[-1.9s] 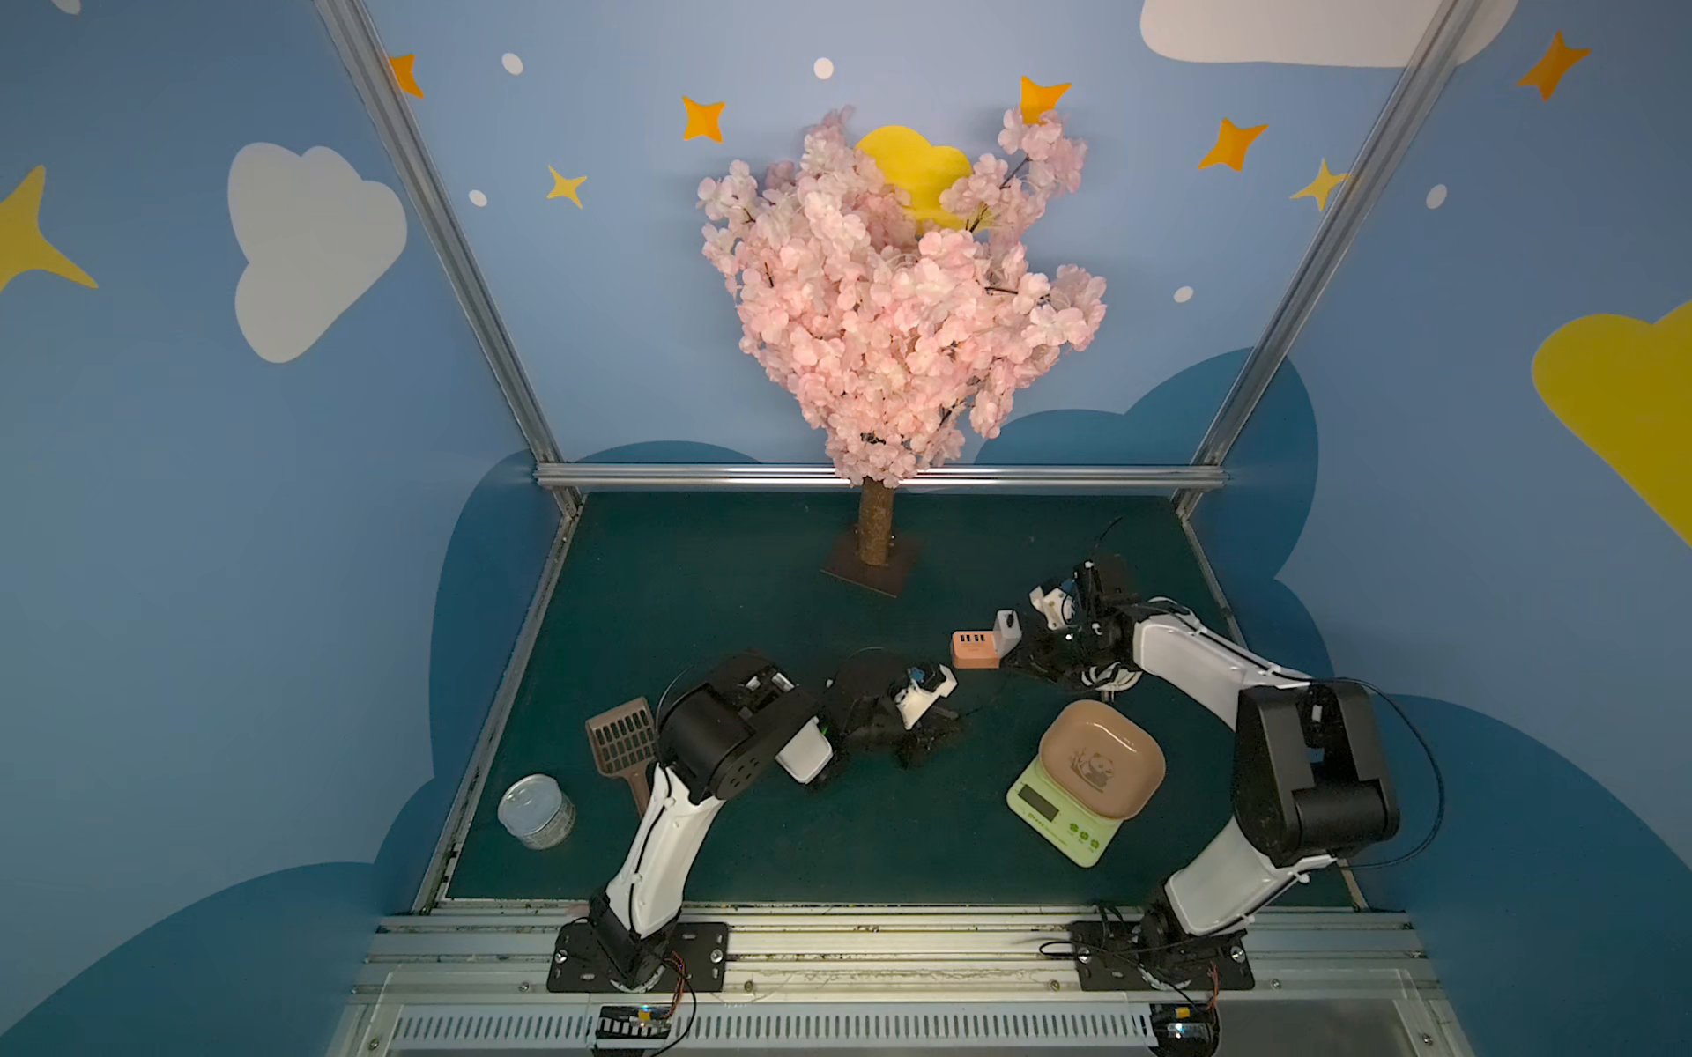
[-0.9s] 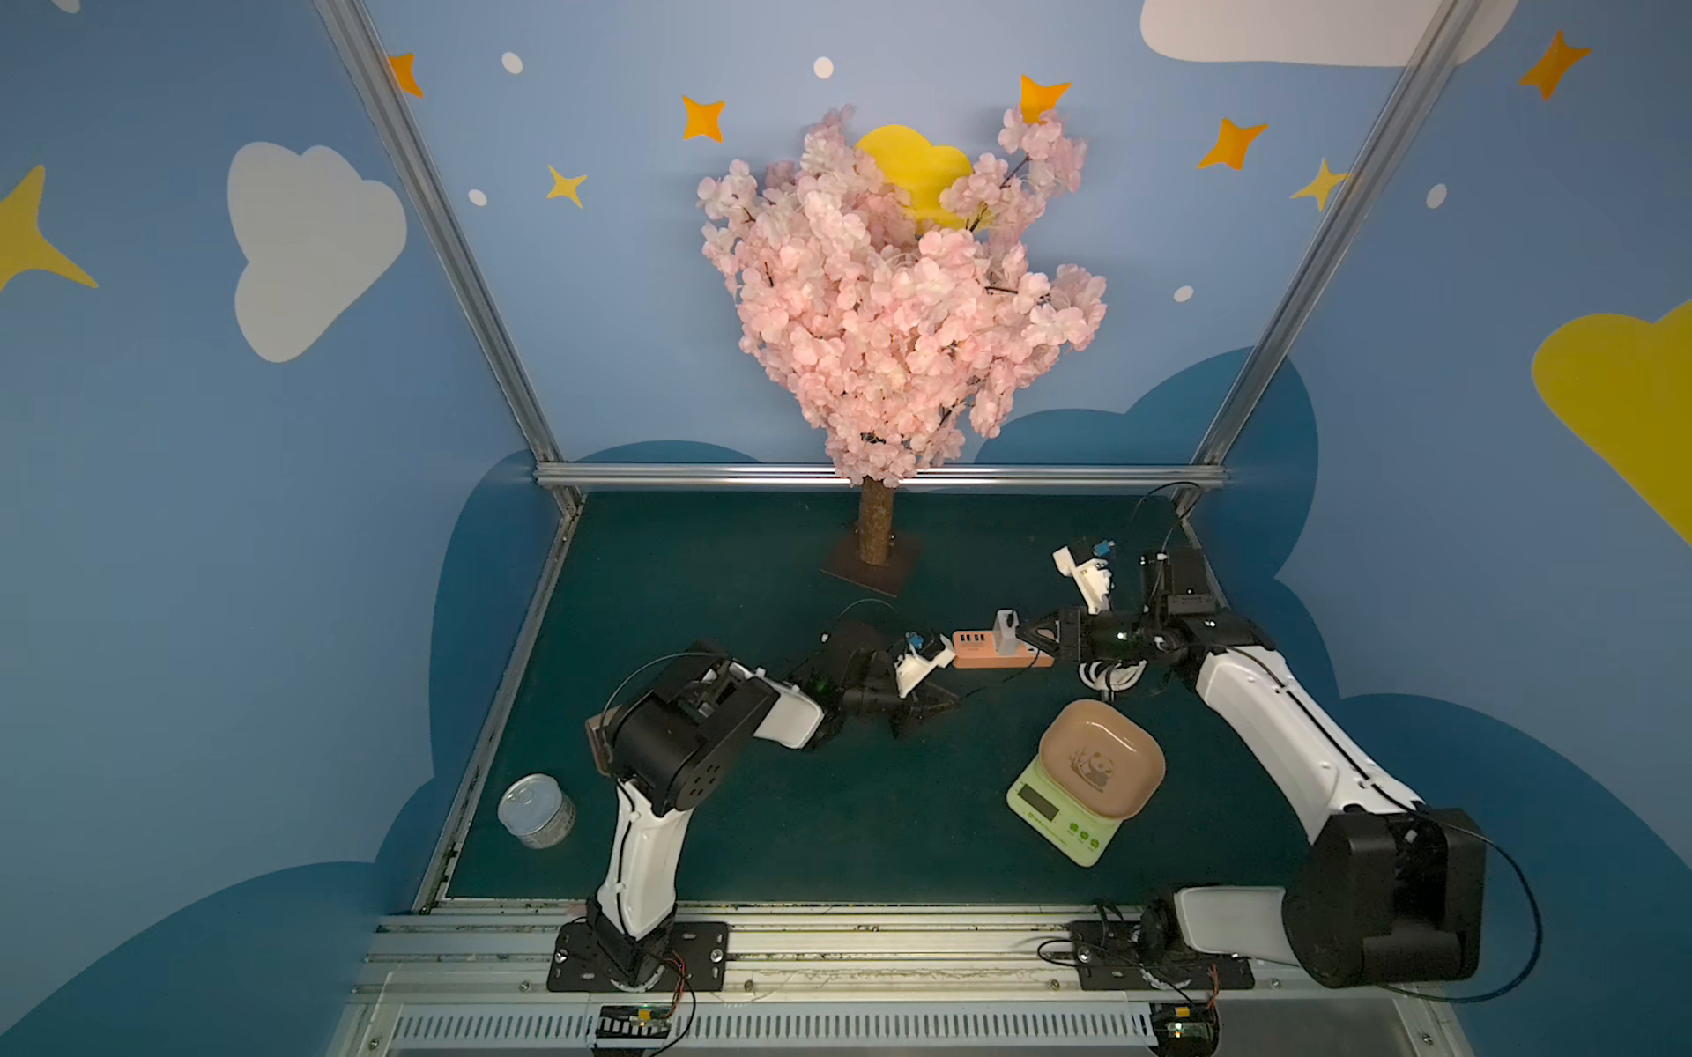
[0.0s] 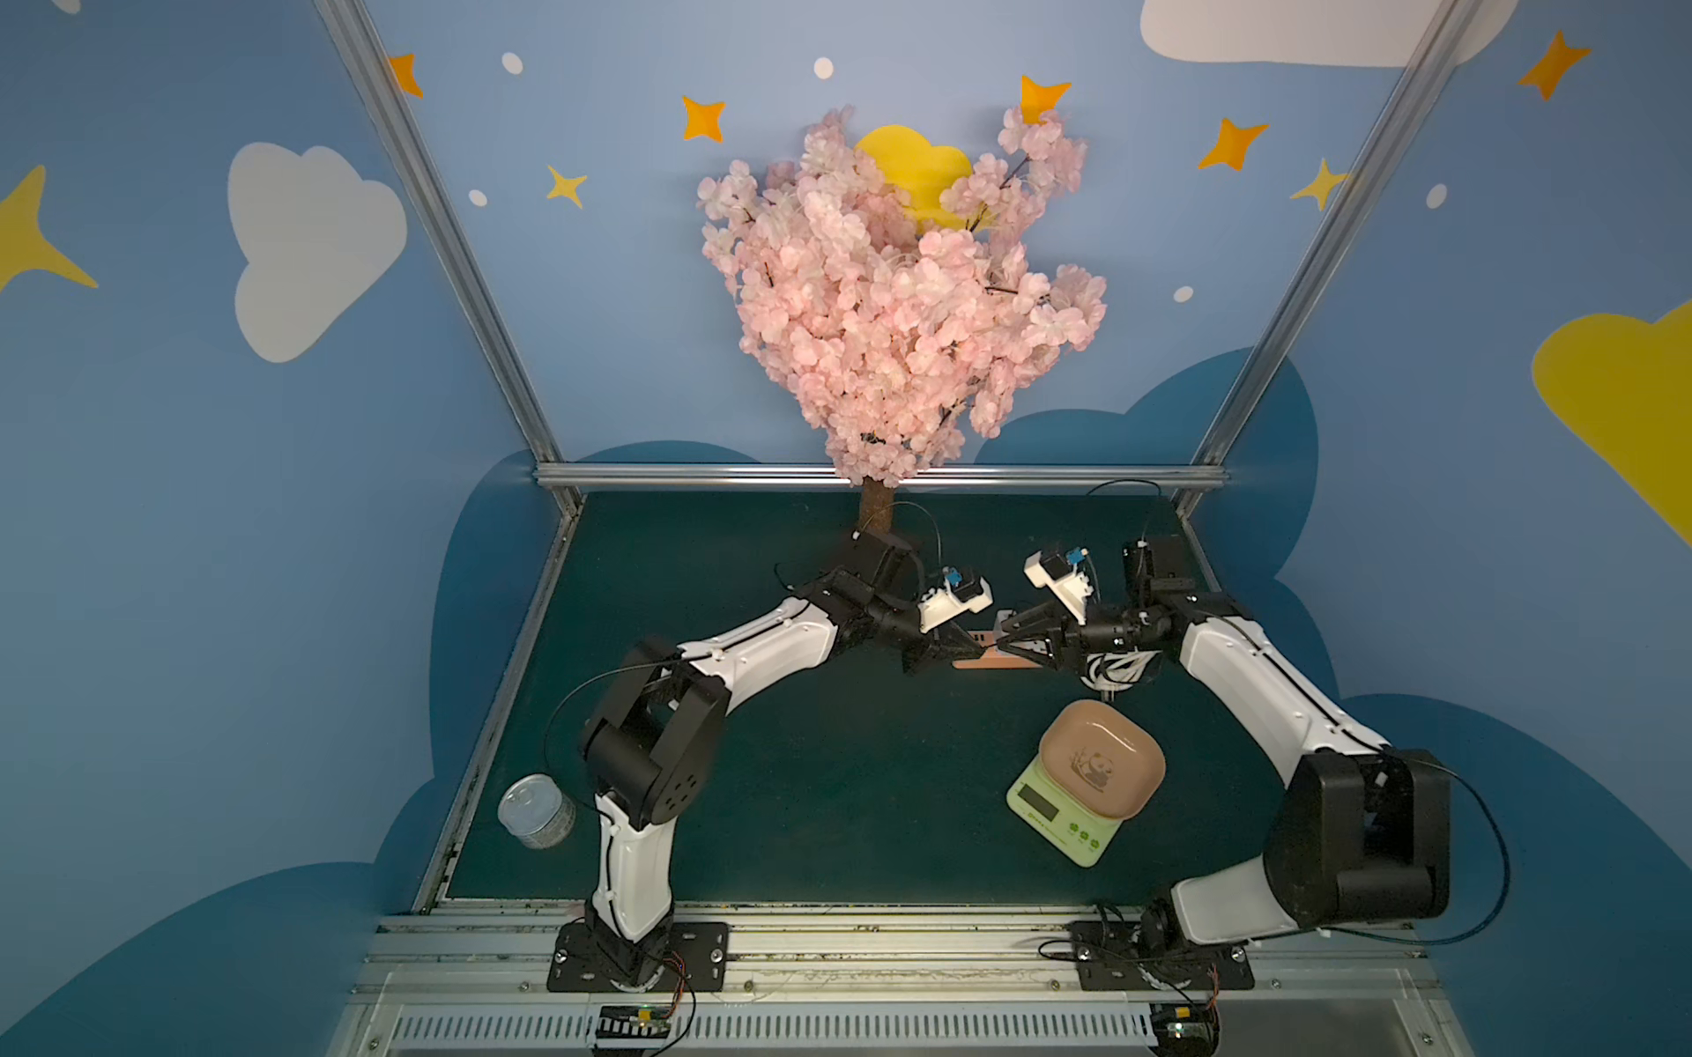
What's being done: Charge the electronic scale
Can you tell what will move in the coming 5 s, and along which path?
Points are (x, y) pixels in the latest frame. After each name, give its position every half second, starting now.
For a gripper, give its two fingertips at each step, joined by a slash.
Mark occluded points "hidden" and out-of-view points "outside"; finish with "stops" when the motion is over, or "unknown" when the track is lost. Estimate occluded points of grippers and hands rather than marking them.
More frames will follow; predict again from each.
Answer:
left gripper: (986, 650)/(984, 642) (988, 648)/(986, 640) (991, 639)/(988, 631) (994, 637)/(991, 629) (996, 637)/(994, 629) (999, 637)/(996, 629) (1001, 640)/(997, 624) (1004, 643)/(997, 618) (1027, 686)/(1016, 662) (1051, 723)/(1040, 706) (1063, 732)/(1055, 724)
right gripper: (997, 647)/(997, 626) (992, 647)/(995, 628) (991, 645)/(992, 629) (991, 638)/(991, 629) (994, 633)/(994, 625) (994, 632)/(994, 624) (997, 629)/(997, 621) (1001, 625)/(1001, 617) (1012, 609)/(1012, 601) stops

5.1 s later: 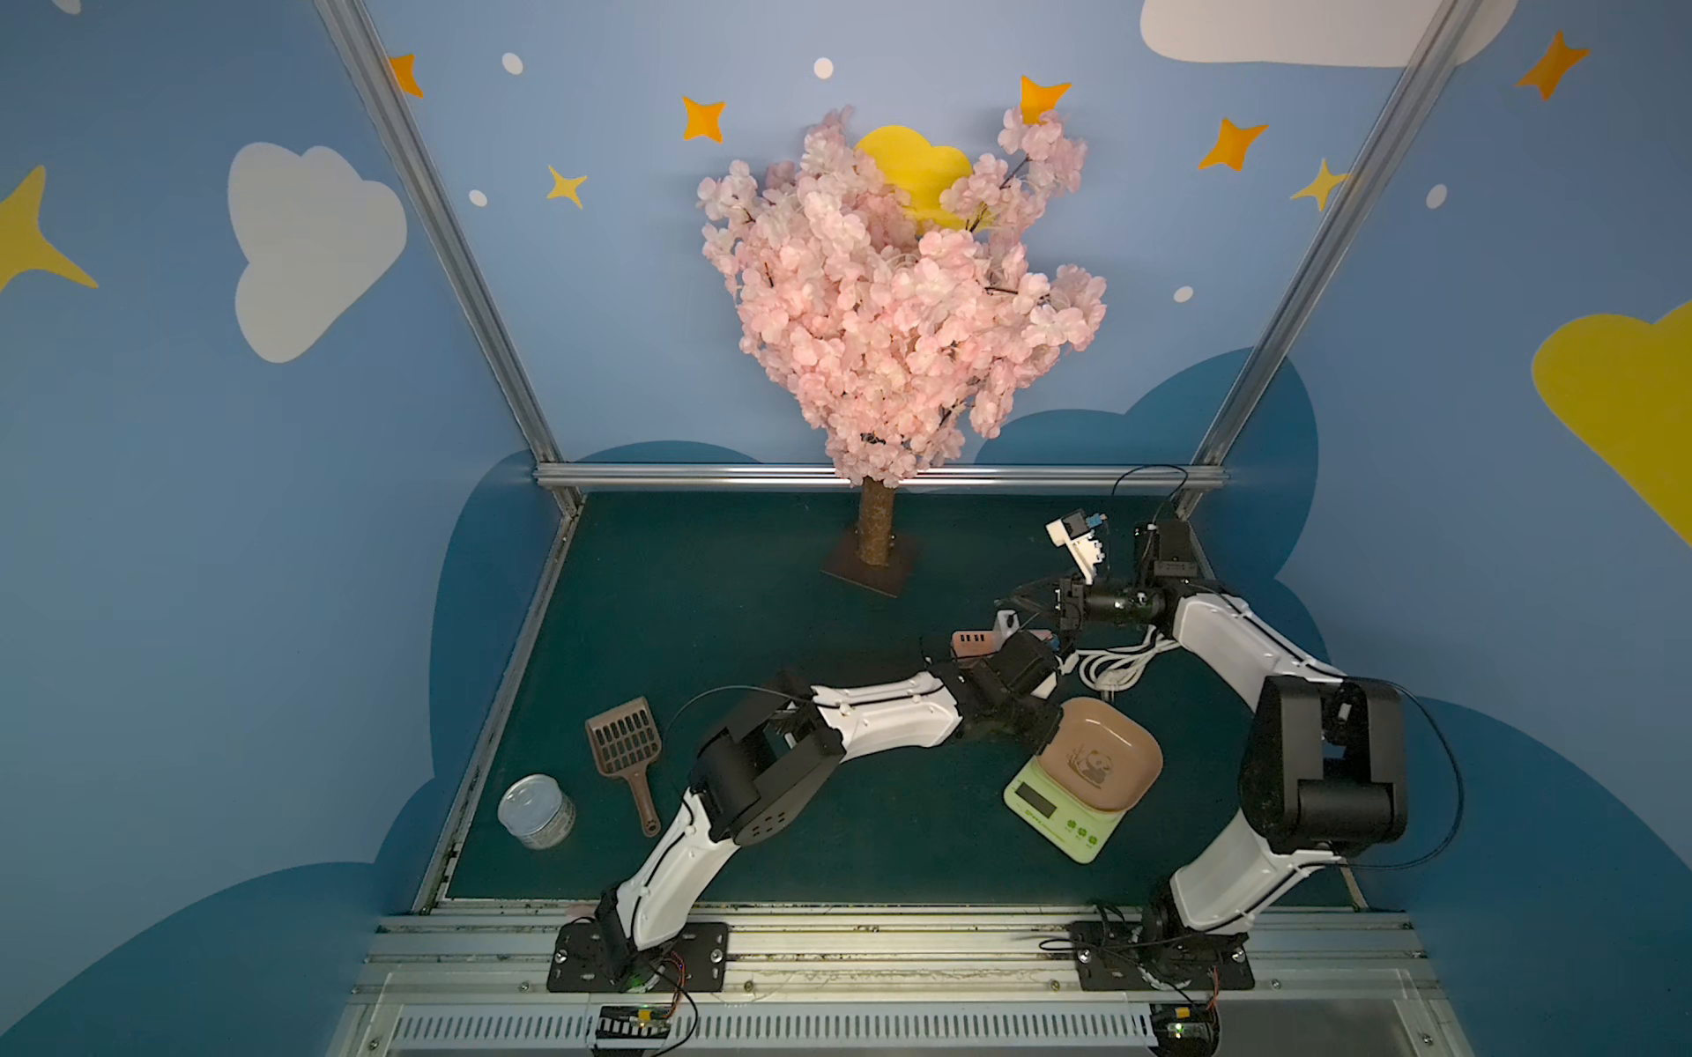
green electronic scale with tan tray: (1084, 777) (969, 757) (892, 731) (845, 708) (843, 707) (845, 693) (860, 656) (875, 631) (878, 628) (879, 613) (880, 608)
black charging cable: (1031, 621) (1017, 623) (1009, 628) (1004, 635) stops
left gripper: (1063, 729)/(1055, 724) (948, 717)/(938, 718) (866, 703)/(856, 707) (814, 690)/(804, 695) (814, 688)/(803, 694) (813, 674)/(803, 681) (821, 638)/(810, 649) (836, 615)/(825, 629) (838, 610)/(828, 623) (842, 598)/(831, 611) (843, 592)/(833, 605)
right gripper: (1007, 600)/(1007, 592) (979, 602)/(979, 594) (959, 608)/(959, 601) (945, 617)/(945, 609) (939, 624)/(939, 616) stops

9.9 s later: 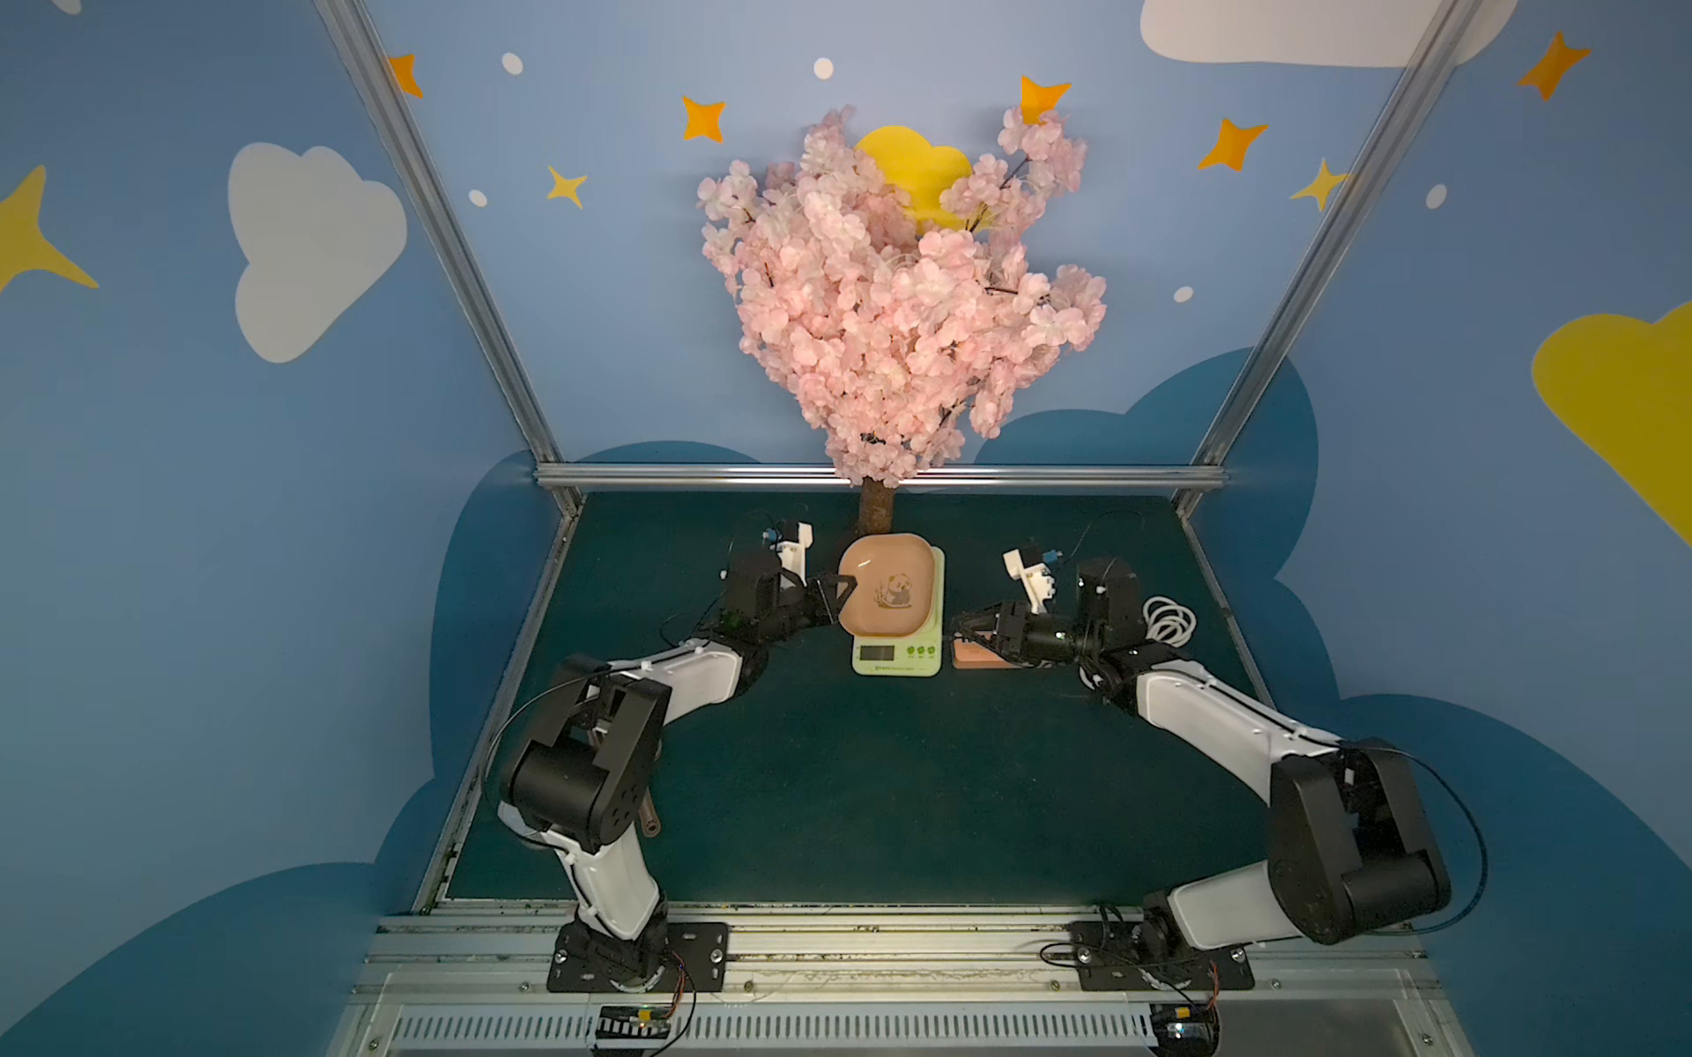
green electronic scale with tan tray: (894, 605) (891, 618) (874, 629) (853, 651) (849, 673) (851, 671) (851, 671) (851, 669) (851, 666) (855, 655) (882, 609)
black charging cable: (1005, 653) (1007, 655) (1007, 676) (1007, 687) (1007, 684) (1007, 684) (1007, 684) (1007, 684) (1007, 684) (1009, 676) (1012, 668)
left gripper: (856, 581)/(846, 597) (854, 596)/(843, 610) (839, 608)/(828, 622) (816, 627)/(806, 641) (812, 649)/(802, 662) (815, 644)/(804, 657) (817, 642)/(806, 655) (817, 640)/(806, 653) (817, 639)/(806, 653) (819, 629)/(808, 642) (847, 581)/(835, 596)
right gripper: (954, 634)/(957, 616) (969, 602)/(972, 586) (983, 648)/(984, 632) (984, 704)/(974, 688) (980, 701)/(969, 688) (986, 703)/(972, 690) (983, 703)/(971, 693) (981, 703)/(975, 695) (979, 701)/(973, 693) (968, 677)/(964, 669) (965, 649)/(964, 641)

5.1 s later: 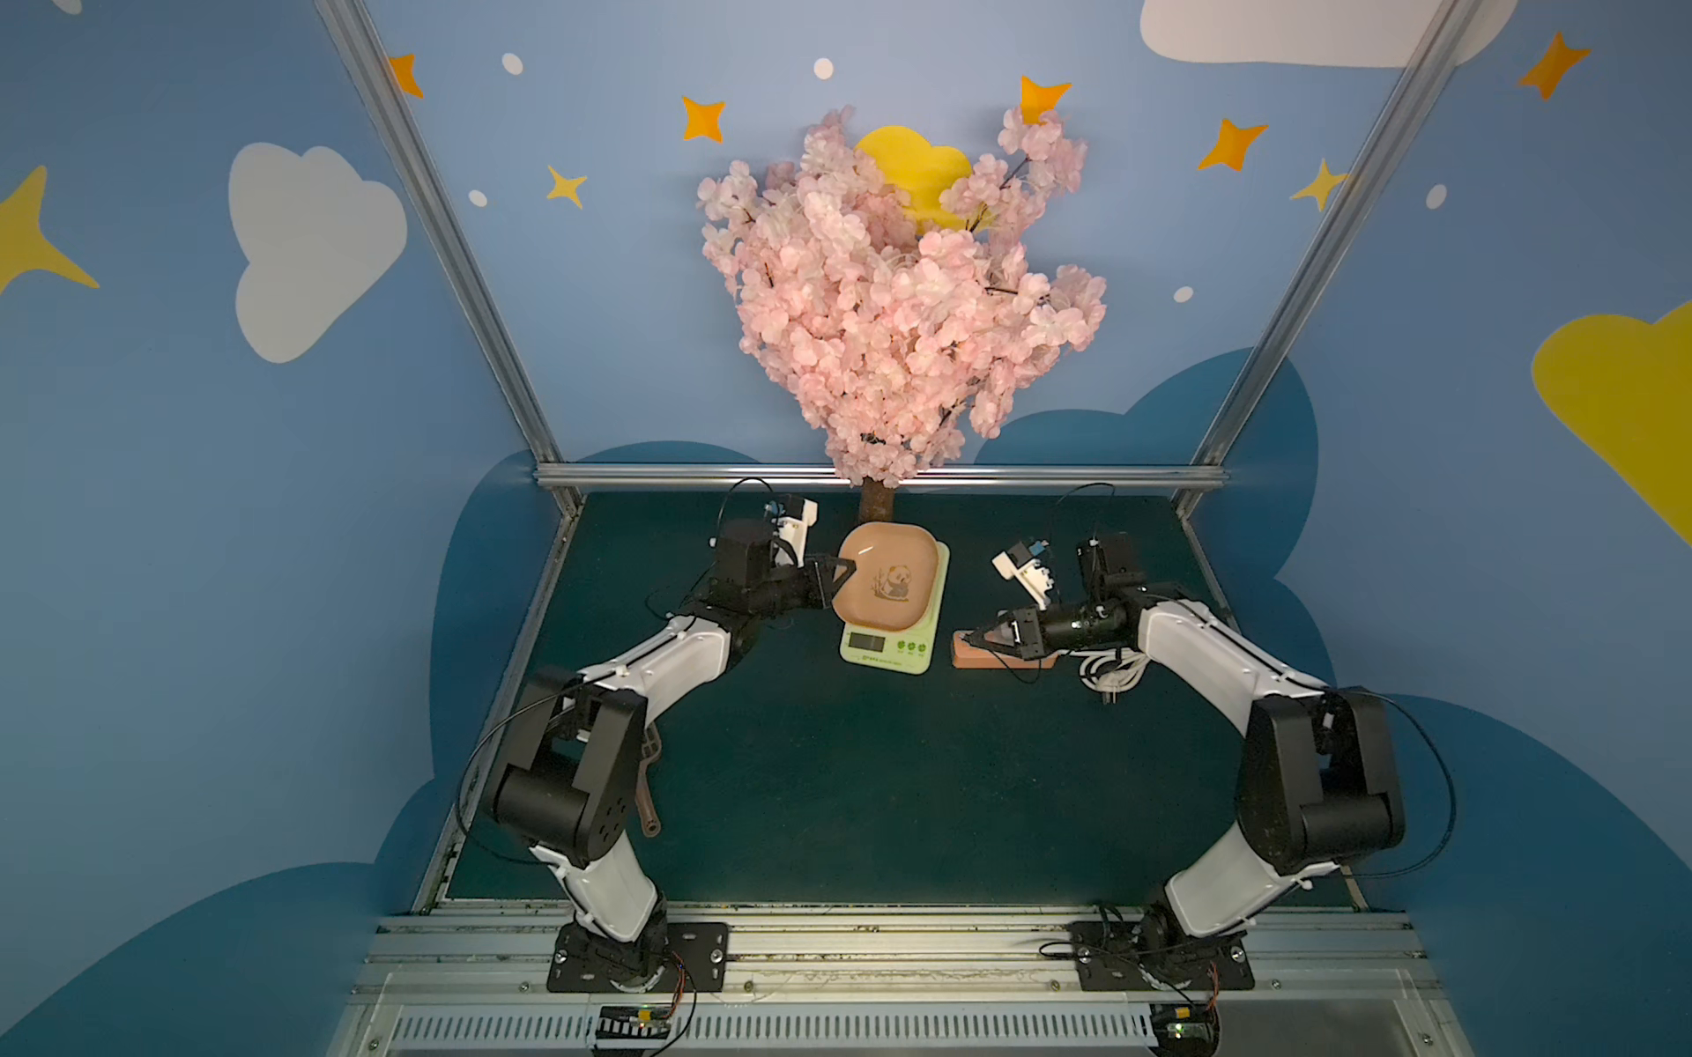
green electronic scale with tan tray: (891, 595) (899, 595) (910, 601) (912, 602) (912, 602) (914, 605) (915, 604) (917, 602) (920, 605) (922, 611) (914, 621)
left gripper: (856, 565)/(843, 581) (868, 566)/(855, 582) (878, 570)/(865, 586) (880, 571)/(867, 587) (880, 571)/(867, 587) (883, 573)/(870, 589) (884, 570)/(871, 586) (886, 568)/(872, 584) (891, 571)/(878, 587) (890, 574)/(877, 590) (883, 590)/(870, 603)

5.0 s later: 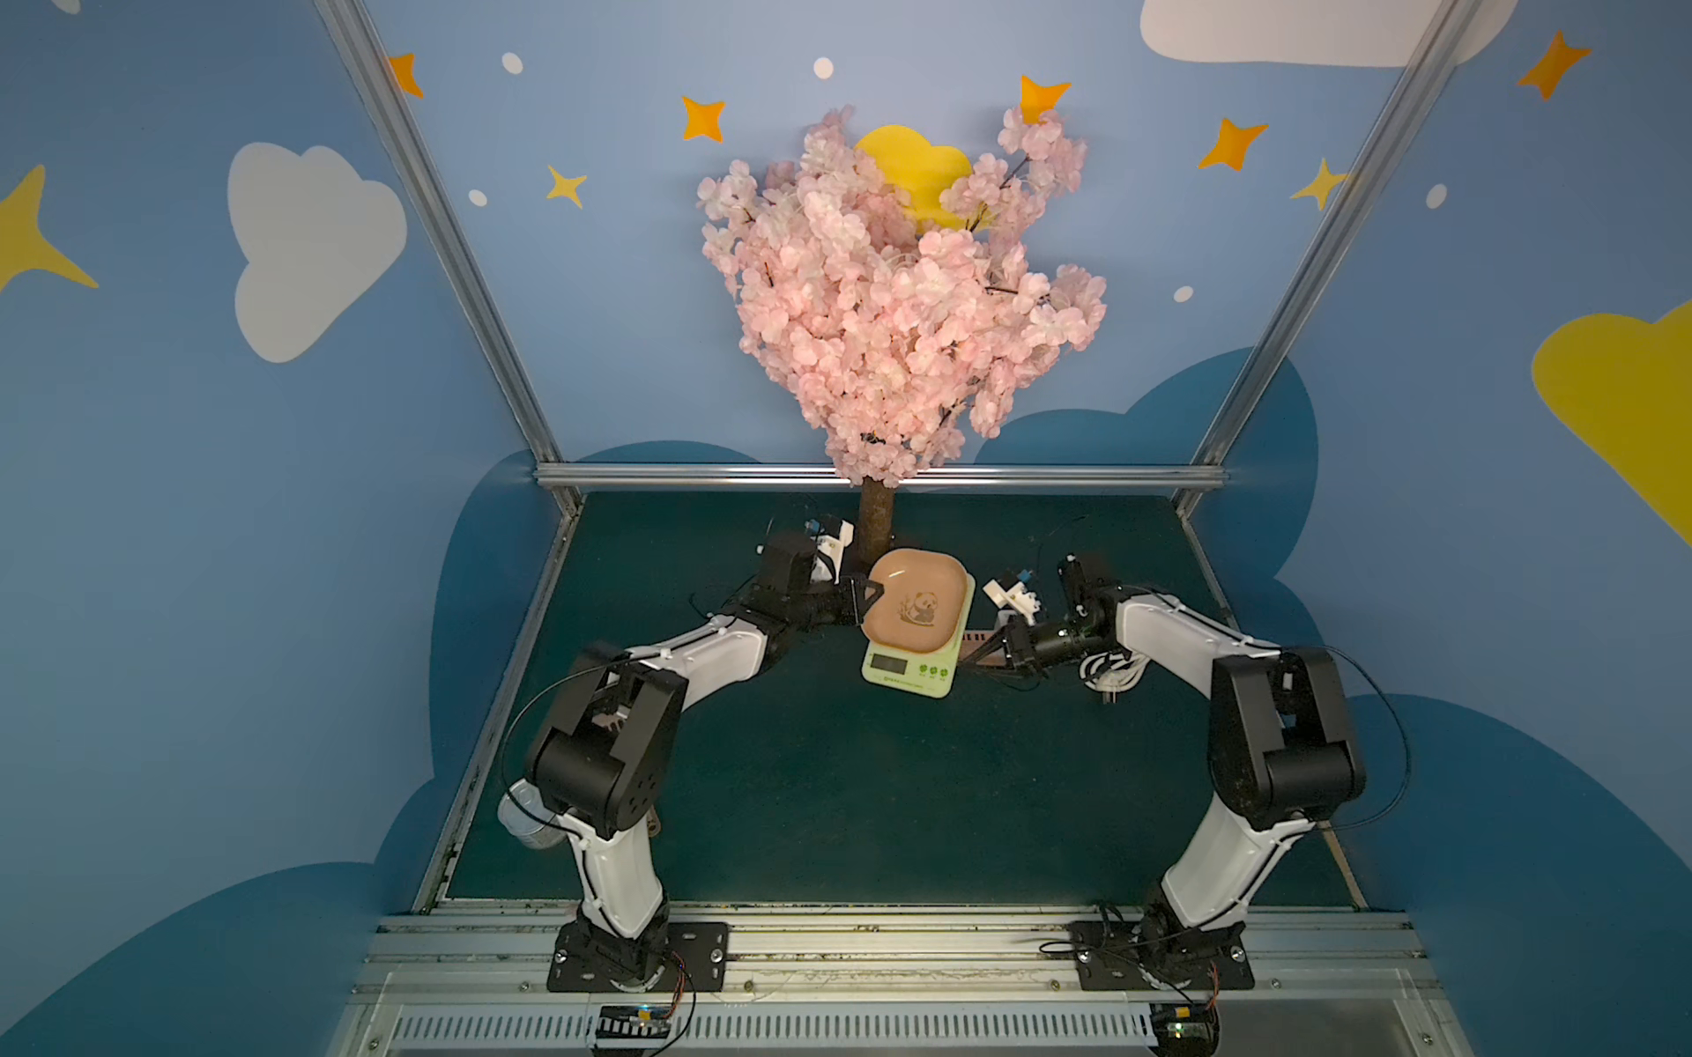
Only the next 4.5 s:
green electronic scale with tan tray: (915, 621) (911, 629) (909, 632) (909, 644) (912, 652) stops
left gripper: (883, 589)/(870, 602) (877, 597)/(866, 610) (875, 600)/(864, 613) (875, 615)/(864, 628) (875, 628)/(864, 639) (867, 647)/(856, 653) (886, 647)/(878, 621) (796, 632)/(793, 595) (707, 698)/(705, 662) (715, 704)/(714, 670)
right gripper: (960, 666)/(960, 658) (960, 668)/(960, 660) (960, 669)/(960, 661) (955, 676)/(952, 663) (964, 652)/(962, 636) (999, 621)/(999, 605) (1063, 653)/(1068, 621) (1095, 669)/(1103, 632) (1086, 680)/(1096, 646) (1078, 686)/(1086, 652)

